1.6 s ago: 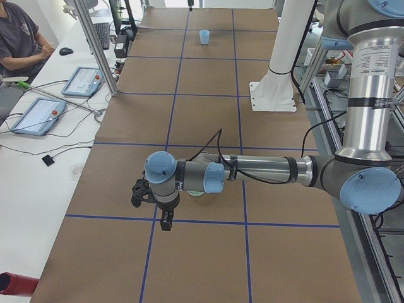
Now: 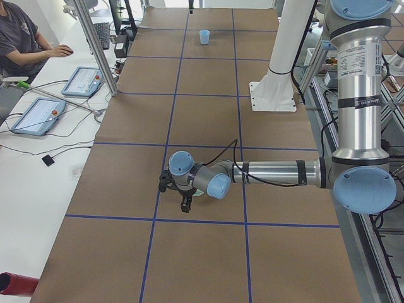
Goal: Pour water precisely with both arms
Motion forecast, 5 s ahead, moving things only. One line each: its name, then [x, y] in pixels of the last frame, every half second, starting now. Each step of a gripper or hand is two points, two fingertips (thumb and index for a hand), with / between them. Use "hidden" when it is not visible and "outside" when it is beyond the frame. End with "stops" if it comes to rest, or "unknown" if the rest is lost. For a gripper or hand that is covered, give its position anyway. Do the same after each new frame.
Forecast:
light green bowl: [196, 187] [196, 187] [196, 187] hidden hidden hidden hidden [194, 89] stops
hand on the left: [65, 49]/[73, 52] [65, 49]/[73, 52] [63, 48]/[71, 51] [59, 45]/[65, 48] [54, 42]/[59, 44] [52, 41]/[57, 44] [51, 40]/[57, 44] stops
robot's left gripper: [188, 209]/[193, 190] [193, 207]/[197, 189] [193, 205]/[196, 188] [195, 195]/[195, 192] [191, 151]/[191, 151] [200, 111]/[200, 111] [197, 94]/[197, 94] [196, 94]/[196, 94] stops

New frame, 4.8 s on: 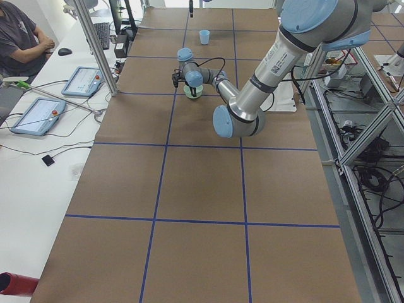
robot's left gripper: [195, 96]/[195, 96] [195, 97]/[194, 92] [195, 99]/[193, 90] [195, 100]/[194, 91] [196, 101]/[194, 92] stops
robot's right gripper: [192, 16]/[192, 12] [192, 17]/[192, 12] [197, 19]/[195, 15] [205, 21]/[201, 18] [213, 25]/[206, 22] [213, 29]/[206, 26] [212, 32]/[205, 29] [211, 35]/[205, 31] [210, 36]/[204, 32] stops

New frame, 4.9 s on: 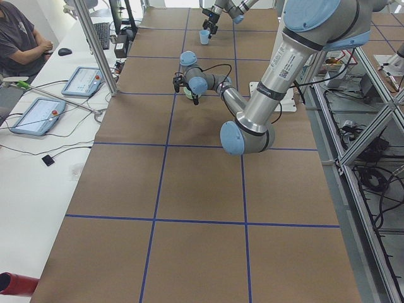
light blue cup: [205, 37] [205, 37] [205, 37] [204, 38] [200, 40] [196, 43] [193, 46] [194, 56] [196, 66] [197, 74] [196, 74]
robot's left gripper: [196, 104]/[195, 95] [196, 104]/[195, 95] [196, 104]/[195, 94] [197, 103]/[195, 94] [197, 103]/[195, 93] [195, 102]/[194, 92] [191, 114]/[191, 103] [186, 123]/[187, 113] [184, 129]/[185, 118] [184, 136]/[185, 125] [184, 137]/[185, 126]
robot's right gripper: [209, 38]/[203, 33] [208, 38]/[202, 33] [207, 38]/[202, 33] [207, 38]/[202, 34] [206, 38]/[201, 35] [203, 39]/[198, 36] [195, 46]/[191, 43] [195, 60]/[190, 55] [199, 71]/[195, 65] [202, 79]/[196, 72] [202, 79]/[195, 73]

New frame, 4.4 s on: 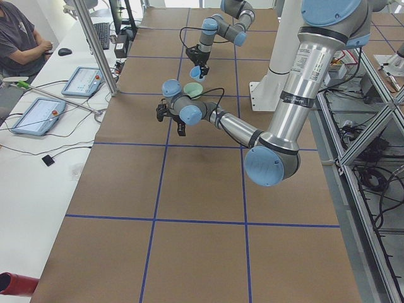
light blue cup: [197, 74] [197, 74] [195, 74] [193, 73] [190, 72] [189, 70] [188, 68] [188, 66] [188, 66] [187, 55] [189, 41]
hand on the left: [47, 42]/[52, 45] [47, 42]/[52, 45] [47, 43]/[52, 46] [48, 49]/[52, 52] [48, 54]/[52, 57] outside outside outside outside outside outside
robot's left gripper: [184, 135]/[185, 124] [184, 137]/[185, 126] [184, 138]/[185, 127] [186, 139]/[186, 128] [186, 141]/[187, 130] [186, 142]/[187, 131] [186, 143]/[187, 132] [187, 144]/[187, 132] [187, 143]/[187, 131] [187, 140]/[187, 129] [187, 138]/[187, 127]
robot's right gripper: [201, 77]/[196, 71] [202, 80]/[195, 74] [201, 77]/[192, 71] [196, 77]/[186, 72] [195, 73]/[185, 71] [193, 69]/[183, 68] [194, 66]/[184, 67] [194, 66]/[184, 67] [193, 69]/[183, 67] [192, 60]/[184, 53] [192, 43]/[187, 37]

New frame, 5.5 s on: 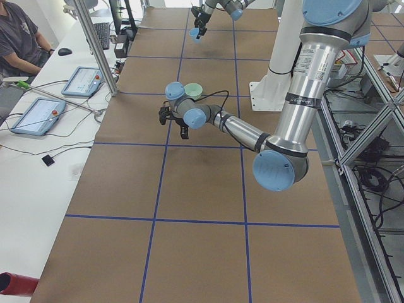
robot's left gripper: [187, 138]/[187, 127] [187, 137]/[187, 126] [187, 137]/[187, 126] [187, 137]/[188, 126] [187, 137]/[188, 125] [187, 136]/[188, 124] [187, 135]/[188, 123] [190, 126]/[190, 115] [193, 105]/[192, 96] [196, 100]/[195, 92] [196, 100]/[195, 95]
robot's right gripper: [197, 38]/[194, 32] [199, 36]/[198, 31] [198, 34]/[198, 30] [199, 35]/[199, 31] [200, 36]/[200, 32] [200, 37]/[201, 31] [200, 32]/[200, 28] [197, 24]/[197, 20] [192, 15]/[192, 10] [192, 9]/[190, 4] [192, 7]/[190, 2]

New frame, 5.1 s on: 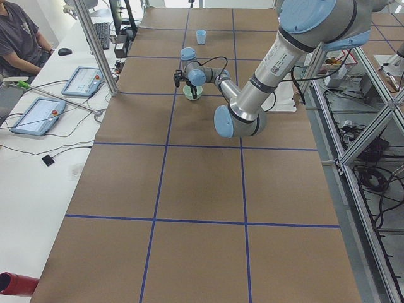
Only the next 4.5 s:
light green bowl: [193, 91] [191, 96] [191, 132] [190, 153] [189, 169] [188, 178] [188, 178] [187, 179] hidden hidden
robot's left gripper: [195, 99]/[195, 96] [191, 100]/[191, 100] [190, 137]/[190, 137] [187, 170]/[187, 170] [186, 181]/[186, 180] [182, 191]/[185, 180] [173, 194]/[177, 175] [162, 200]/[166, 179] [163, 214]/[168, 192] [171, 222]/[177, 200]

